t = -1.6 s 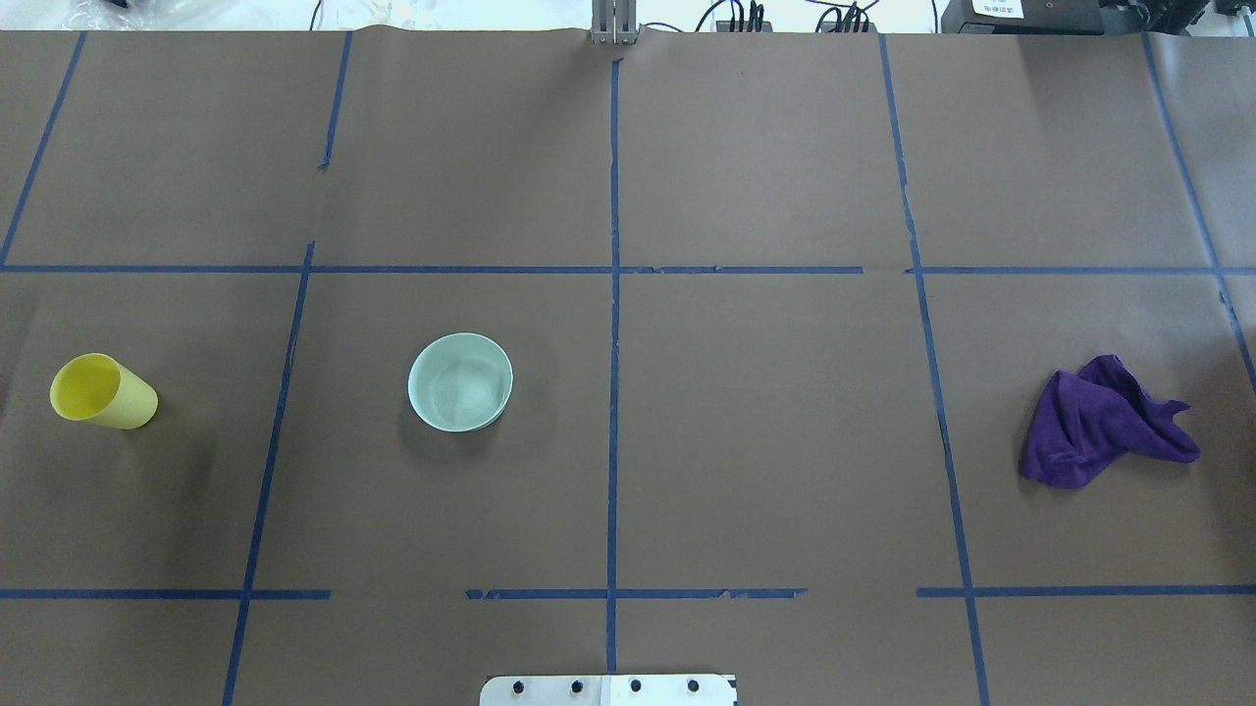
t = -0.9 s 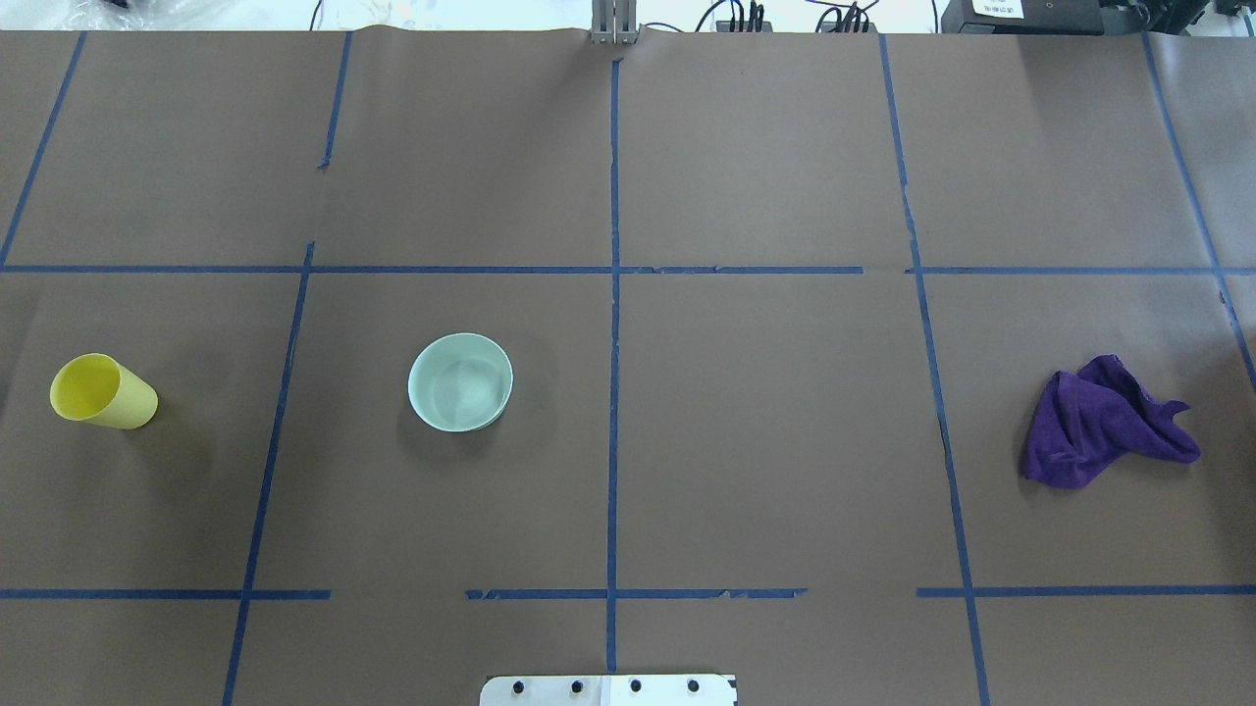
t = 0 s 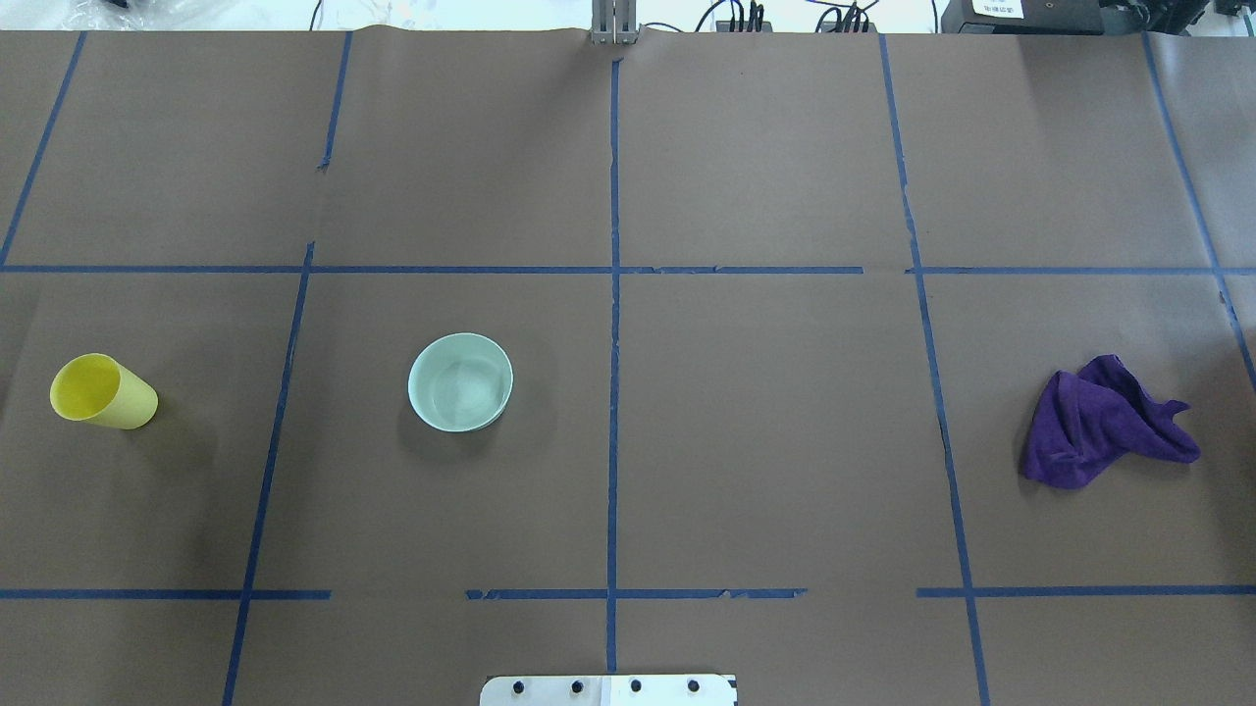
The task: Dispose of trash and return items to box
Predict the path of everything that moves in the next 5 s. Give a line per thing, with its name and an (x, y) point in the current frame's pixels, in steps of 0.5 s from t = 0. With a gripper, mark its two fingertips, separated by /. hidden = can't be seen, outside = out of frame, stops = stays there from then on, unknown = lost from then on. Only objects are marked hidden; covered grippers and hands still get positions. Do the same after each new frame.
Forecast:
yellow cup: (102, 390) (102, 390) (102, 390) (102, 390) (102, 390) (110, 392) (115, 390) (100, 375) (72, 352) hidden hidden
robot's left gripper: outside outside/(27, 352) (6, 382)/(74, 381) (19, 397)/(85, 396) (46, 392)/(90, 392) (103, 385)/(106, 385) (89, 389)/(91, 388) (73, 373)/(75, 373) (26, 335)/(28, 335) outside outside
robot's right gripper: outside outside outside outside outside outside outside outside (1187, 337)/(1254, 336) (1113, 399)/(1178, 390) (1101, 423)/(1160, 412)

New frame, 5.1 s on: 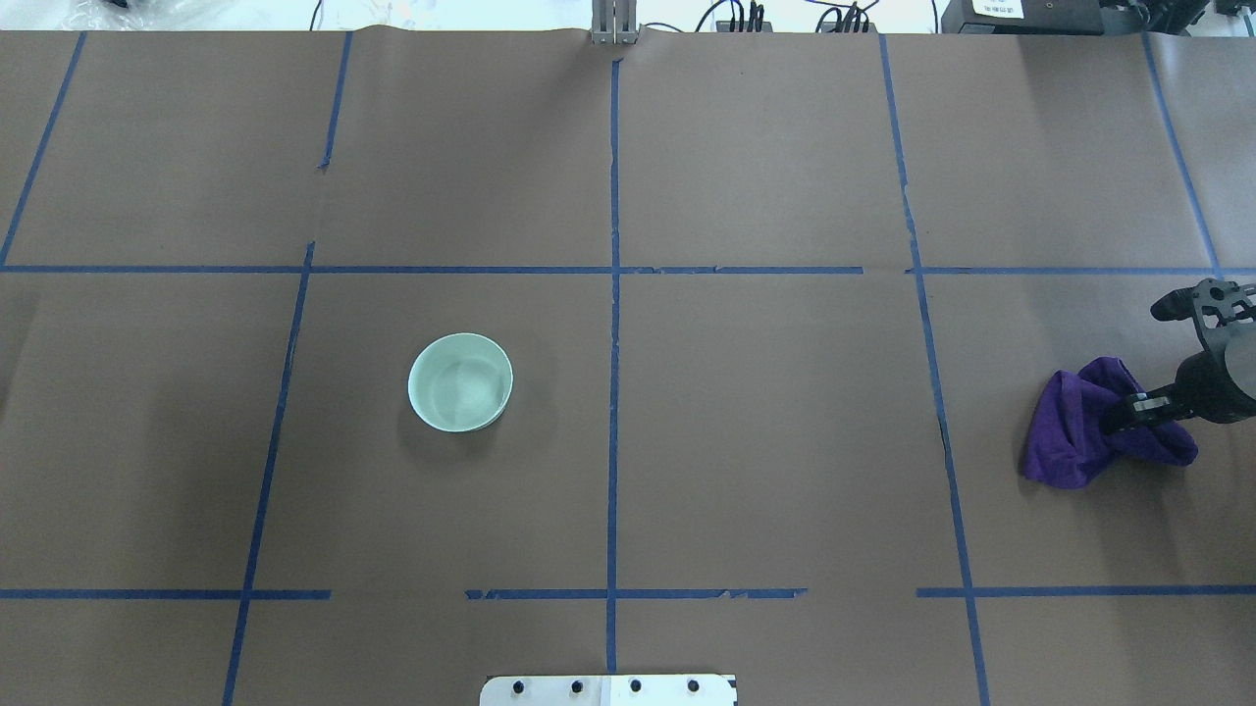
purple cloth: (1101, 424) (1088, 420) (1131, 367) (1178, 311) (1207, 291) (1233, 279) hidden hidden hidden hidden hidden
robot's left gripper: outside outside outside outside outside outside outside outside outside outside (2, 185)/(85, 190)
robot's right gripper: (1105, 424)/(1149, 416) (1118, 416)/(1123, 415) (1156, 371)/(1162, 371) (1238, 309)/(1245, 309) outside outside outside outside outside outside outside

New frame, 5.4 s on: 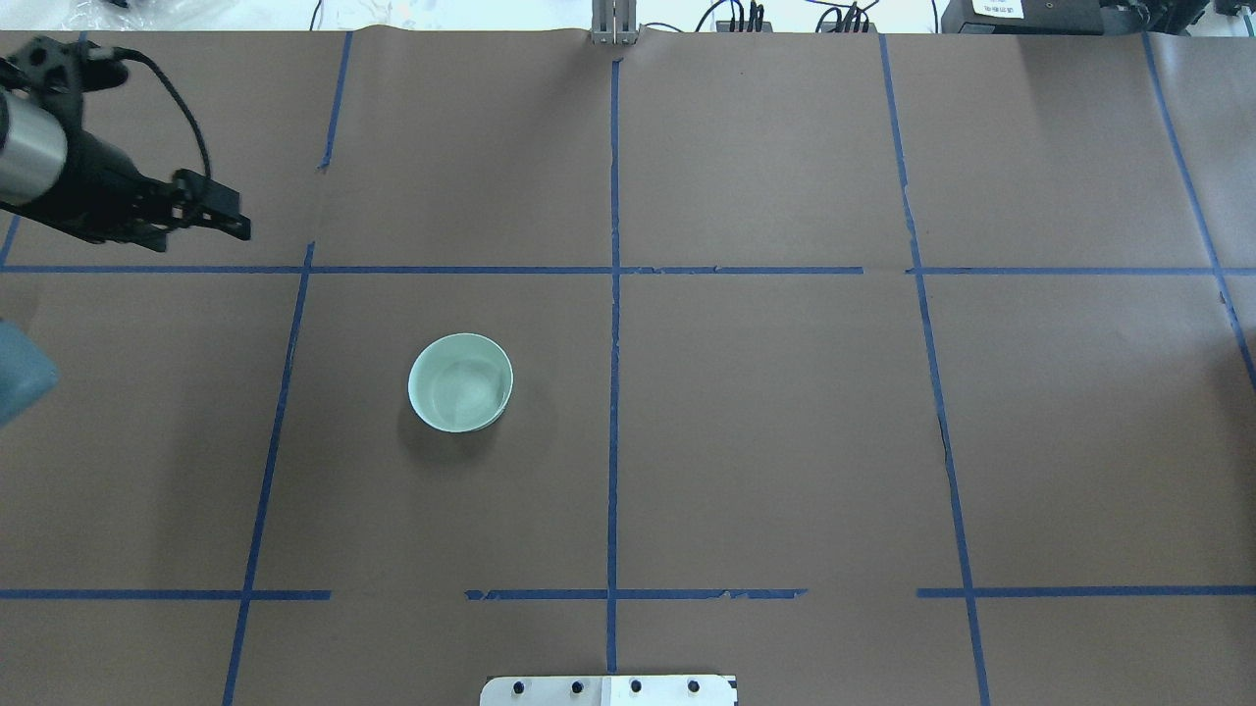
pale green bowl: (459, 382) (459, 382) (459, 382) (459, 382) (455, 381) (418, 336) (334, 252) (213, 199) (101, 183) (4, 180) hidden
robot's left gripper: (159, 237)/(236, 228) (319, 325)/(393, 308) (370, 383)/(440, 367) (388, 410)/(444, 398) (428, 403)/(430, 403) (383, 362)/(385, 362) (300, 275)/(302, 274) (180, 215)/(183, 214) (28, 170)/(32, 170) outside outside

